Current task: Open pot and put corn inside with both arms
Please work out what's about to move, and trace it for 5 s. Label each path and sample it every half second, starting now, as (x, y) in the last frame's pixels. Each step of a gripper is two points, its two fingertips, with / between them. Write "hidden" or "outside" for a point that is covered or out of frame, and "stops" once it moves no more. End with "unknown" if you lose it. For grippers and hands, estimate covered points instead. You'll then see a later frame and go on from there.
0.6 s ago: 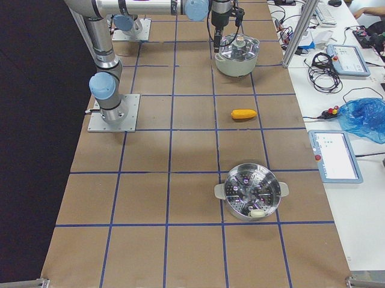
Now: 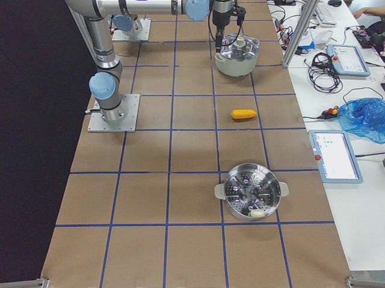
yellow corn cob: (244, 114) (244, 114) (244, 114) (244, 114) (245, 109) (247, 104) (248, 75) (246, 66) (244, 57) (242, 52) (241, 54)
glass pot lid: (239, 46) (239, 46) (239, 46) (239, 46) (239, 46) (239, 46) (238, 45) (235, 39) (232, 33) (230, 28) (230, 28)
right gripper: (218, 52)/(218, 49) (227, 74)/(227, 70) (236, 97)/(236, 91) (244, 117)/(244, 111) (245, 113)/(244, 107) (245, 108)/(245, 103) (246, 80)/(245, 75) (244, 71)/(244, 66) (242, 62)/(242, 57) (240, 55)/(239, 50) (234, 52)/(234, 48)
left gripper: outside outside outside (240, 31)/(240, 28) (241, 37)/(241, 34) (242, 43)/(242, 40) (241, 42)/(241, 39) (236, 36)/(236, 33) (232, 30)/(232, 27) (229, 25)/(229, 23) (229, 25)/(229, 23)

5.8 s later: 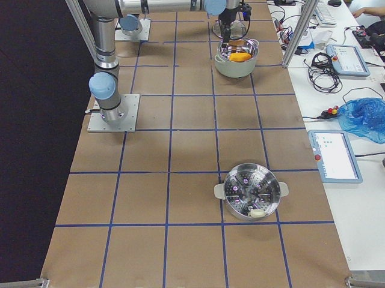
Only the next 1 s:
right gripper: (225, 47)/(225, 44) (215, 49)/(215, 46) (208, 50)/(208, 47)

